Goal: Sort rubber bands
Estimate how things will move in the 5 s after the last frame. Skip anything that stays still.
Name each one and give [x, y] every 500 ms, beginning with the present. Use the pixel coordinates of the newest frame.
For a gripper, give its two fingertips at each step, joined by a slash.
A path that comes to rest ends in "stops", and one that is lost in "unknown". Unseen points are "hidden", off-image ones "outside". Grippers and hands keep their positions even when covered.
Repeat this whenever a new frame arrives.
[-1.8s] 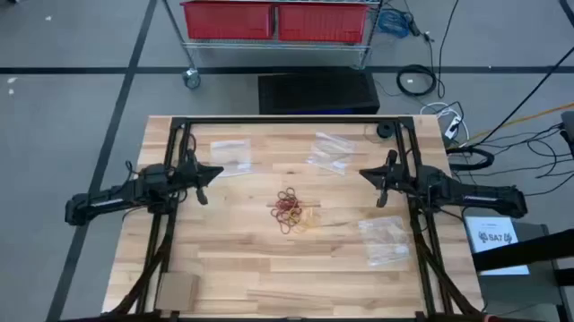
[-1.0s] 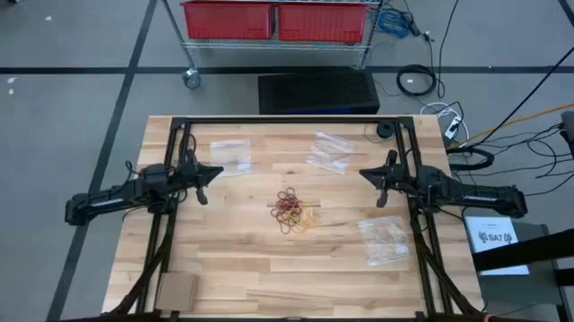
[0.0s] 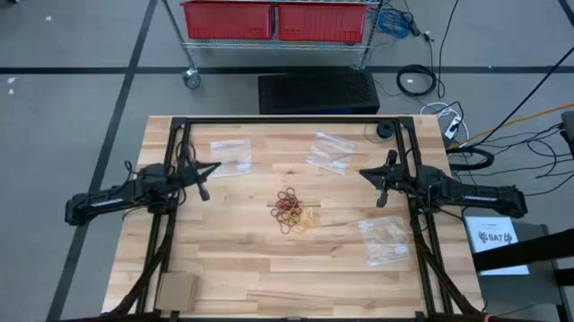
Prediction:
clear plastic zip bag: [231, 157] [231, 157] [231, 157] [231, 157] [231, 157] [231, 157] [233, 157] [263, 169] [283, 174] [299, 174] [304, 174]
robot's left gripper: [224, 165]/[224, 166] [223, 171]/[223, 172] [228, 172]/[228, 173] [233, 177]/[233, 177] [230, 171]/[232, 177] [230, 171]/[233, 178] [240, 174]/[240, 174] [260, 186]/[260, 186] [280, 179]/[280, 179] [297, 180]/[297, 180] [302, 175]/[302, 175]
robot's right gripper: [359, 171]/[359, 171] [359, 171]/[359, 171] [359, 171]/[359, 171] [359, 171]/[359, 171] [359, 171]/[359, 171] [359, 171]/[359, 171] [359, 171]/[359, 171] [361, 167]/[361, 167] [360, 167]/[360, 167] [340, 171]/[342, 162] [314, 176]/[315, 168]

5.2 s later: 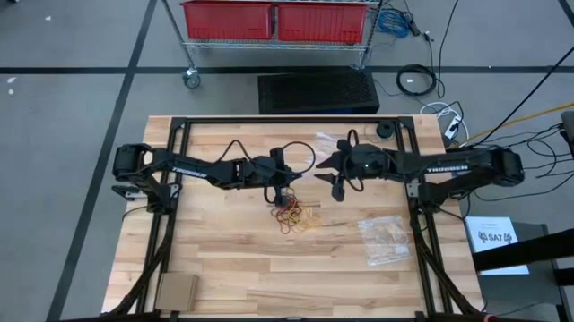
clear plastic zip bag: [304, 174] [304, 174] [303, 173] [300, 168] [300, 164] [300, 164] [299, 166] [297, 167] [294, 169] stops
robot's left gripper: [300, 175]/[300, 175] [300, 174]/[300, 174] [300, 174]/[300, 174] [290, 154]/[291, 160] [275, 158]/[276, 165] [277, 158]/[278, 165] [278, 162]/[278, 167] [278, 164]/[278, 164] [277, 167]/[277, 167] [276, 164]/[276, 164] [275, 163]/[275, 163]
robot's right gripper: [314, 174]/[316, 167] [311, 182]/[312, 172] [310, 173]/[311, 173] [313, 167]/[313, 167] [317, 163]/[317, 163] [315, 164]/[315, 164] [314, 165]/[314, 165] [315, 166]/[315, 166] [308, 169]/[310, 161] [284, 168]/[286, 160] [275, 170]/[277, 162]

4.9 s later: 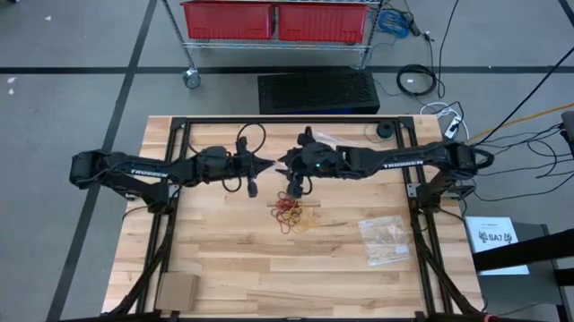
clear plastic zip bag: [291, 169] [291, 169] [291, 169] [291, 170] [290, 171] [289, 173] [289, 177] stops
robot's right gripper: [276, 169]/[278, 161] [277, 163]/[278, 162] [280, 164]/[280, 164] [280, 165]/[280, 165] [279, 168]/[280, 168] [279, 171]/[279, 170] [281, 169]/[282, 165] [303, 170]/[304, 163] [290, 176]/[290, 170] [286, 173]/[286, 165] [285, 174]/[285, 166]

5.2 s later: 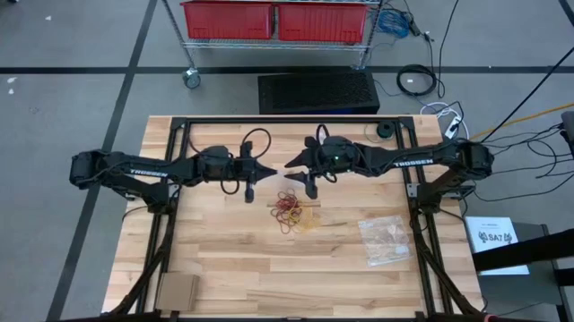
robot's left gripper: [277, 172]/[277, 172] [277, 173]/[277, 173] [277, 173]/[277, 173] [277, 170]/[277, 170] [275, 165]/[275, 165] [282, 169]/[283, 178] [287, 175]/[287, 178] [286, 174]/[286, 174] [280, 166]/[280, 166] stops
robot's right gripper: [285, 175]/[285, 167] [282, 176]/[282, 168] [279, 174]/[279, 171] [283, 175]/[283, 174] [291, 179]/[291, 178] [288, 178]/[288, 177] [289, 180]/[289, 179] [291, 180]/[291, 179] [297, 183]/[297, 182] [303, 184]/[303, 183] [306, 186]/[306, 183]

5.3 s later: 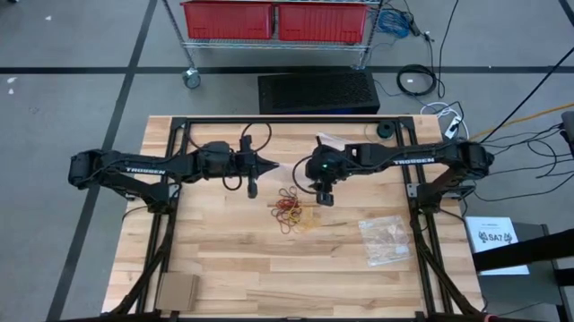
clear plastic zip bag: [295, 171] [296, 175] [298, 179] [301, 183] [300, 183] [301, 182] [303, 178] [303, 177] [305, 176] stops
robot's left gripper: [278, 165]/[278, 165] [278, 167]/[278, 167] [288, 174]/[288, 174] [289, 174]/[289, 174] [289, 174]/[289, 174] [290, 173]/[290, 173] [291, 174]/[291, 174] [290, 169]/[290, 169] [292, 172]/[292, 172] [290, 173]/[290, 173] [298, 174]/[298, 174]
robot's right gripper: [309, 186]/[309, 178] [331, 176]/[331, 172] [316, 180]/[316, 180] [303, 178]/[303, 178] [297, 179]/[297, 179] [292, 181]/[292, 181] [292, 172]/[292, 172] [286, 181]/[286, 181] [282, 179]/[282, 179] [282, 186]/[283, 178] [286, 174]/[286, 174]

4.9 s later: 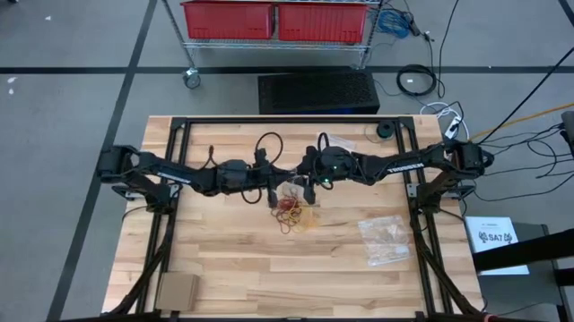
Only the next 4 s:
robot's left gripper: [296, 174]/[296, 174] [298, 173]/[298, 173] [299, 175]/[299, 175] [300, 172]/[300, 172] [299, 168]/[299, 168] [299, 171]/[299, 171] [295, 170]/[295, 170] [291, 173]/[291, 173] [283, 170]/[283, 170]
robot's right gripper: [286, 178]/[286, 175] [292, 175]/[292, 175] [303, 169]/[303, 167] [295, 170]/[295, 170] [289, 175]/[289, 175] [290, 181]/[293, 168] [301, 176]/[303, 162] [312, 178]/[313, 164] [322, 220]/[319, 206]

